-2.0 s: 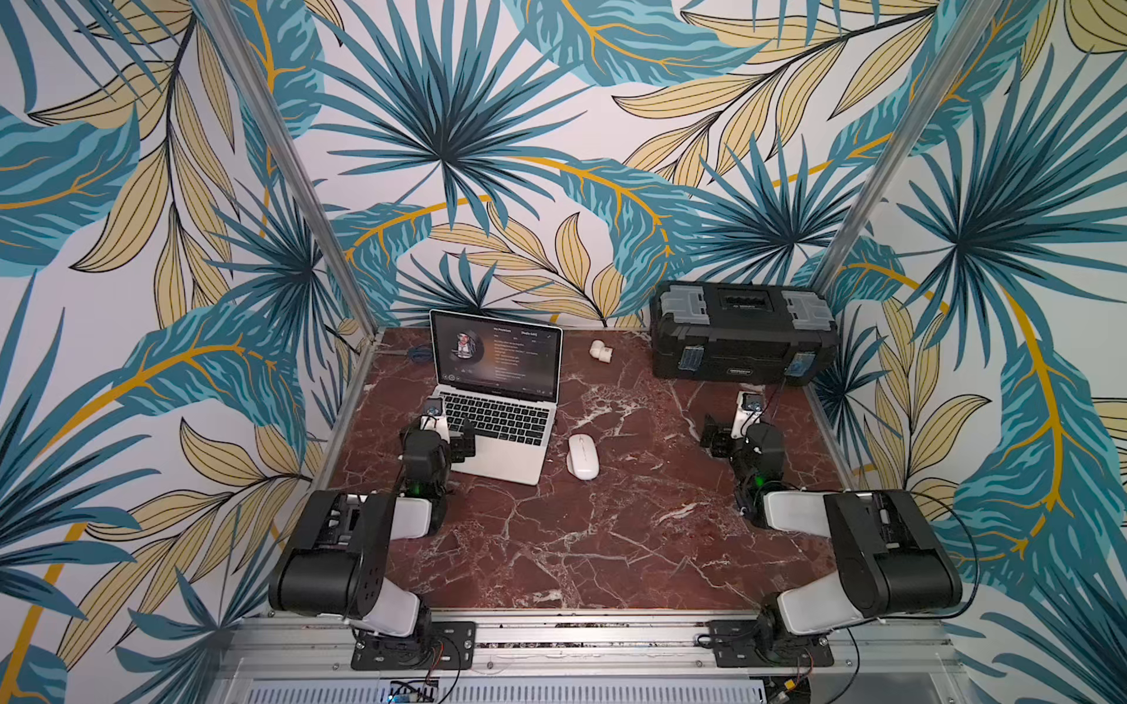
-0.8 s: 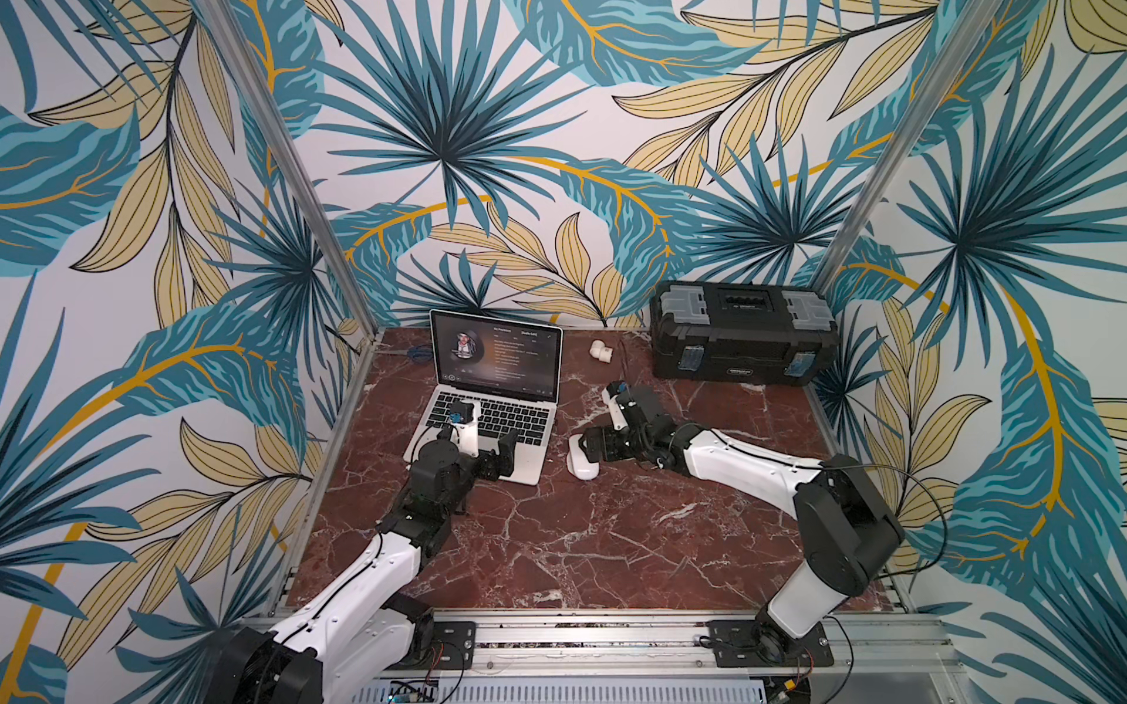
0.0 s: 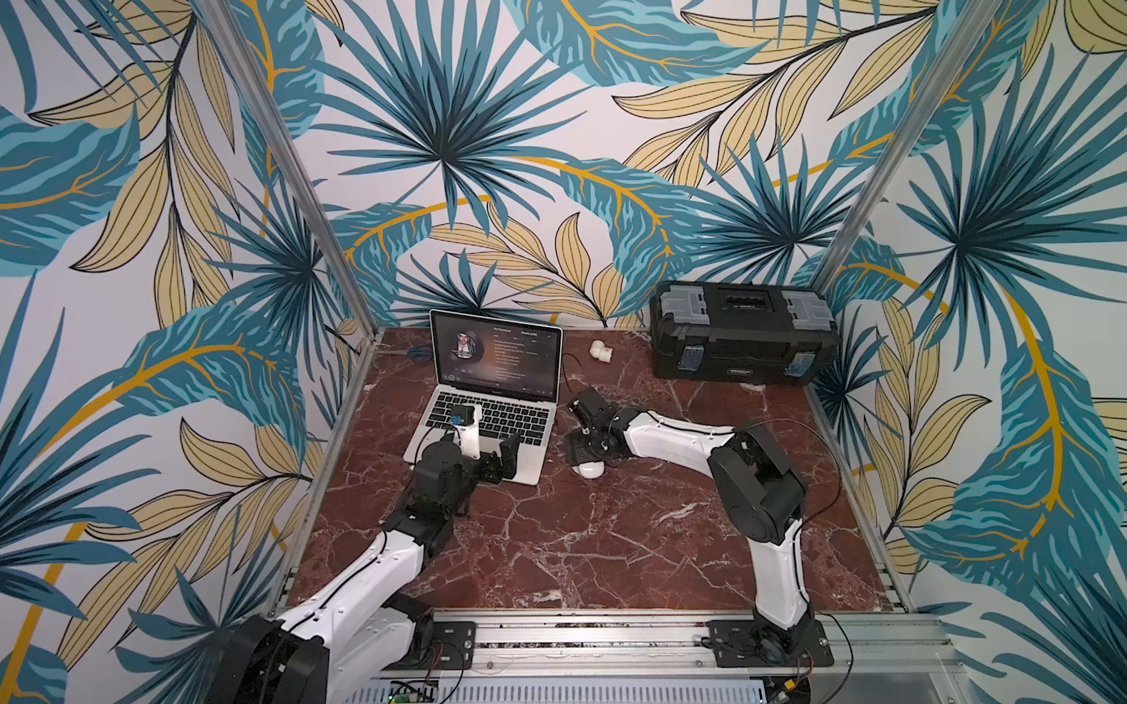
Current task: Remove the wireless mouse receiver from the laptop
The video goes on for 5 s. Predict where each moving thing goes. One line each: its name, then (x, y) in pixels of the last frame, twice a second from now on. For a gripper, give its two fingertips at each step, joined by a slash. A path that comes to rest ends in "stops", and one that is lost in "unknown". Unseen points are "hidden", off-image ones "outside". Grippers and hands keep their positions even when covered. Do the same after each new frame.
white wireless mouse: (586, 456) (593, 461) (595, 433) (574, 468) (570, 463) (565, 466) (553, 509) (539, 546) stops
robot's left gripper: (479, 429)/(518, 435) (479, 429)/(519, 436) (538, 423)/(561, 466) (559, 428)/(574, 479) (568, 449)/(572, 470) (562, 455)/(567, 469) (547, 500)/(554, 502) (535, 542)/(544, 539) (533, 536)/(548, 531) (497, 496)/(520, 487) (409, 410)/(435, 396)
robot's right gripper: (571, 453)/(601, 448) (579, 458)/(603, 454) (588, 425)/(595, 427) (566, 464)/(567, 468) (559, 456)/(560, 463) (569, 420)/(577, 426) (590, 426)/(606, 405) (564, 427)/(572, 405) (558, 430)/(564, 412) stops

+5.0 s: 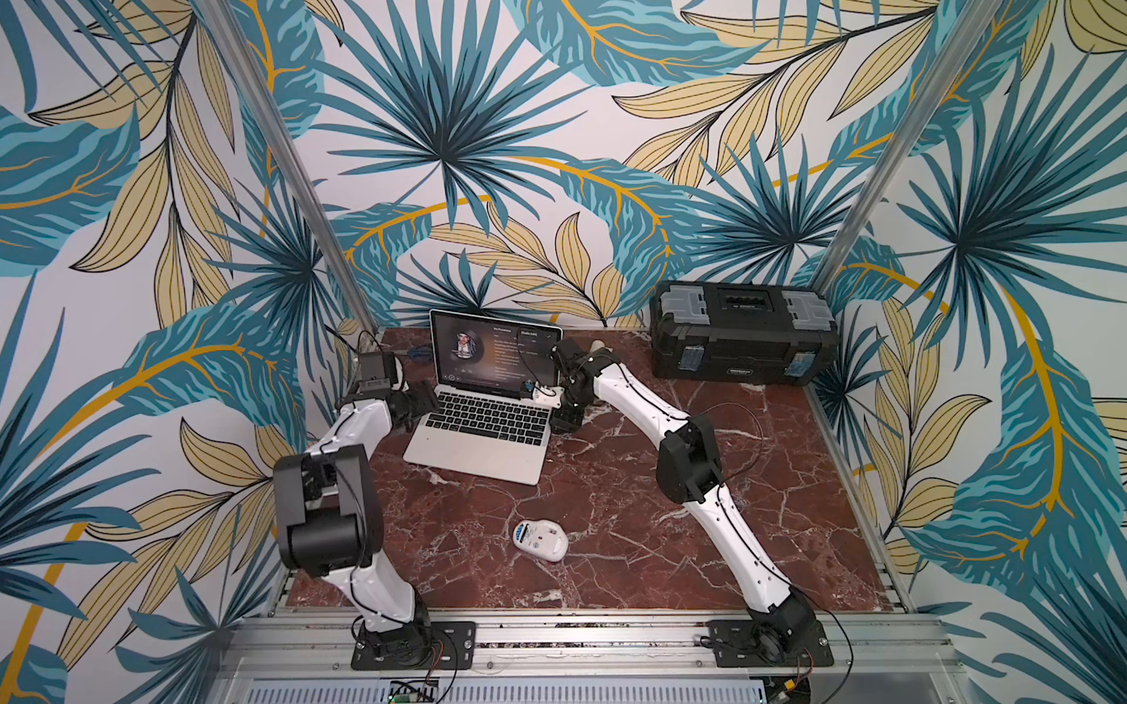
small black USB receiver: hidden hidden hidden hidden hidden hidden hidden hidden (576, 429) (587, 436) (595, 456)
robot's left gripper: (409, 410)/(435, 396) (425, 407)/(446, 398) (434, 404)/(452, 399) (435, 404)/(453, 399) (436, 404)/(453, 399) (437, 404)/(454, 400) (438, 404)/(461, 400) (439, 413)/(462, 407) (440, 412)/(462, 406) (438, 416)/(460, 407) (517, 447)/(529, 444)
robot's right gripper: (554, 432)/(558, 415) (554, 431)/(558, 415) (557, 429)/(560, 416) (559, 426)/(561, 416) (560, 424)/(561, 417) (561, 423)/(561, 419) (563, 423)/(563, 419) (568, 426)/(569, 422) (576, 432)/(576, 428) (591, 438)/(592, 433) (598, 455)/(599, 450)

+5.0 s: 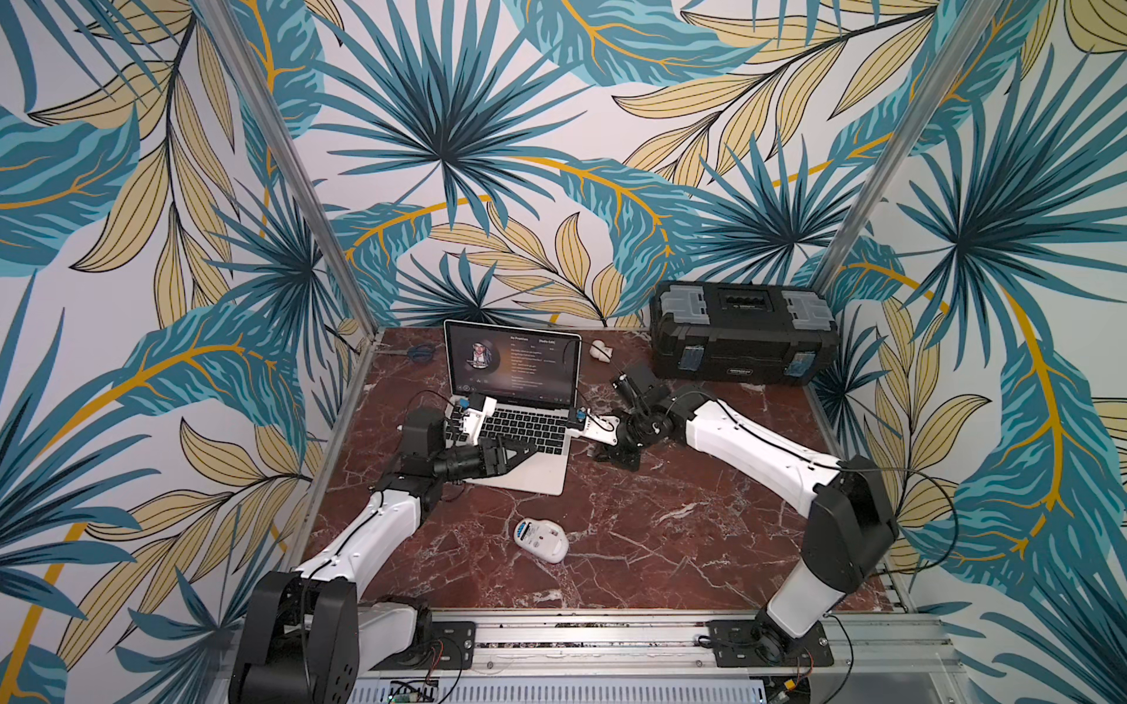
small black USB receiver: (595, 458) (593, 479) (587, 482) (582, 482) (579, 480) (574, 479) (579, 463) (588, 431) stops
robot's left gripper: (523, 450)/(533, 447) (565, 480)/(569, 479) (577, 484)/(580, 483) (579, 481)/(581, 480) (580, 479)/(583, 477) (581, 477)/(581, 477) (583, 463)/(583, 463) (584, 423)/(584, 425) stops
robot's right gripper: (596, 458)/(598, 452) (597, 481)/(598, 475) (590, 484)/(591, 478) (590, 485)/(590, 479) (587, 488)/(588, 482) (587, 488)/(587, 481) (602, 468)/(613, 436) (614, 412)/(617, 406) (601, 422)/(598, 417) (590, 427)/(588, 425) (589, 432)/(588, 431)

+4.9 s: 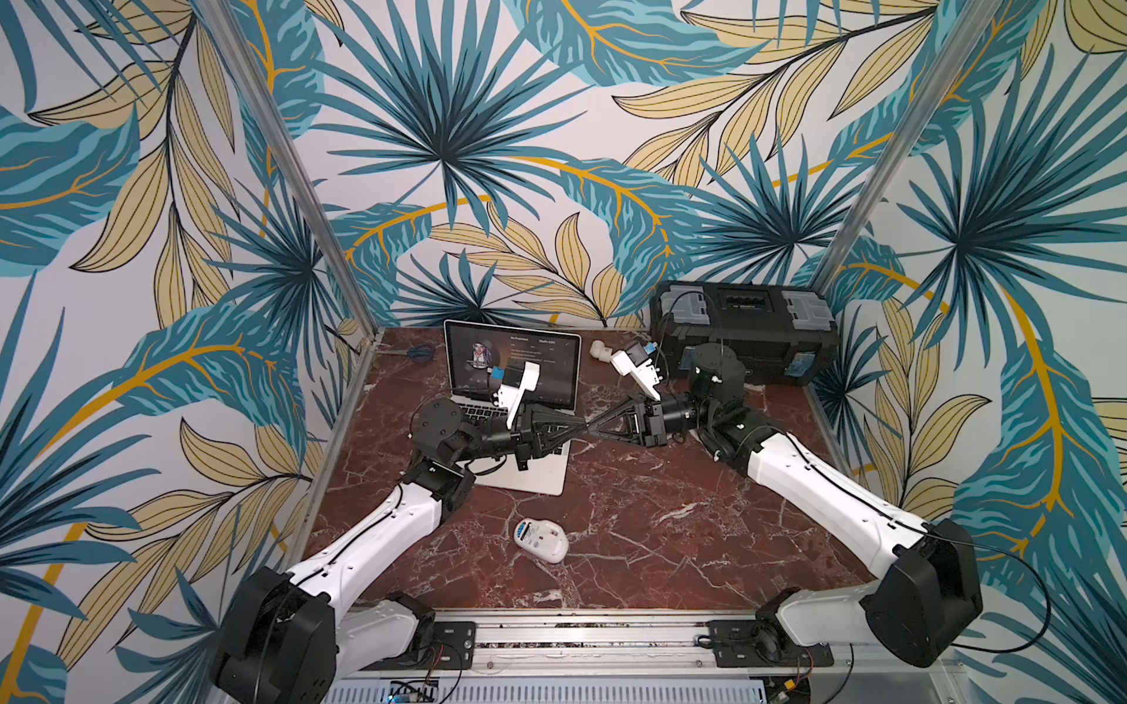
small black USB receiver: (586, 426) (586, 426) (585, 426) (585, 426) (585, 430) (583, 485) (563, 522) (555, 532) stops
robot's left gripper: (584, 424)/(584, 425) (584, 424)/(584, 425) (583, 424)/(583, 425) (583, 423)/(583, 425) (581, 415)/(583, 429) (503, 428)/(515, 427) (501, 506)/(515, 498) (510, 517)/(524, 509) stops
robot's right gripper: (589, 431)/(587, 429) (590, 431)/(587, 428) (589, 429)/(588, 428) (587, 431)/(586, 430) (588, 429)/(588, 428) (586, 487)/(587, 485) (567, 524)/(568, 522) (562, 533)/(563, 531) stops

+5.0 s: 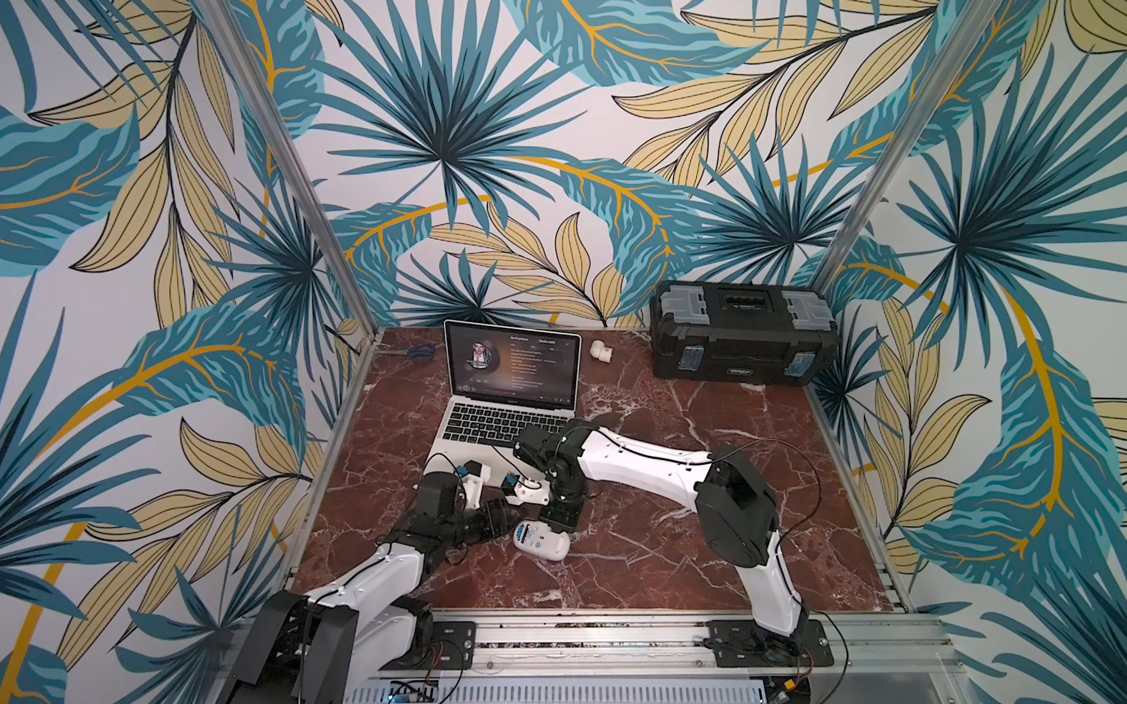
white wireless mouse: (542, 539) (544, 539) (544, 539) (548, 540) (553, 526) (556, 515) (557, 511) (558, 507) (565, 487) (572, 466) (574, 465)
robot's left gripper: (514, 517)/(527, 511) (515, 523)/(527, 517) (520, 524)/(532, 517) (546, 536)/(549, 533) (549, 528)/(553, 523) (551, 508)/(555, 504) (551, 506)/(554, 502) (552, 503)/(555, 499) (558, 486)/(560, 484) (566, 461)/(568, 459) (567, 460)/(570, 458)
robot's right gripper: (558, 531)/(559, 529) (558, 532)/(558, 530) (558, 531)/(559, 529) (563, 531)/(564, 529) (567, 522)/(568, 520) (570, 502)/(571, 500) (569, 507)/(574, 491) (573, 501)/(582, 470) (591, 458)/(610, 444) (575, 433)/(580, 442) (573, 438)/(578, 445)

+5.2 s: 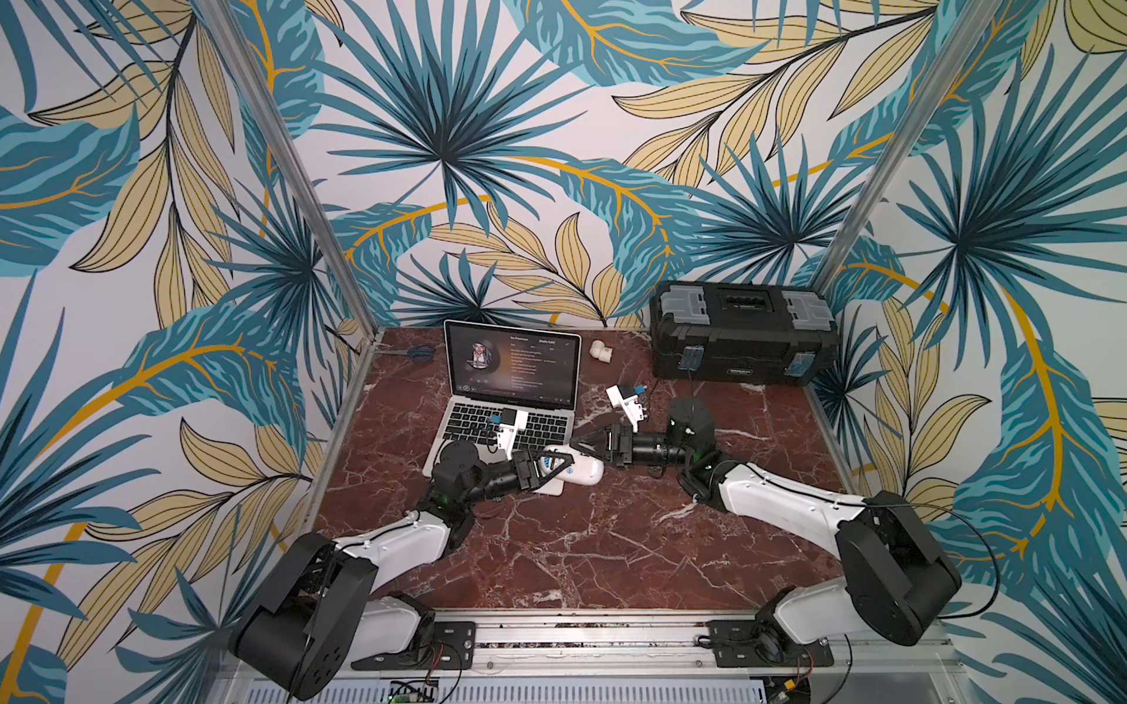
white wireless mouse: (574, 465) (572, 459) (572, 457) (572, 456) (572, 453) (573, 450) (586, 446) (602, 448) (603, 455) stops
robot's left gripper: (567, 460)/(570, 458) (567, 456)/(570, 454) (567, 454)/(570, 452) (567, 452)/(569, 450) (566, 451)/(568, 449) (564, 449)/(567, 446) (486, 431)/(506, 428) (424, 454)/(463, 442) stops
robot's right gripper: (571, 441)/(579, 449) (572, 448)/(575, 454) (575, 445)/(576, 449) (579, 440)/(579, 447) (576, 441)/(576, 448) (575, 440)/(575, 445) (598, 407)/(608, 403) (605, 444)/(610, 432) (592, 456)/(593, 445) (597, 467)/(600, 449) (590, 475)/(614, 437)

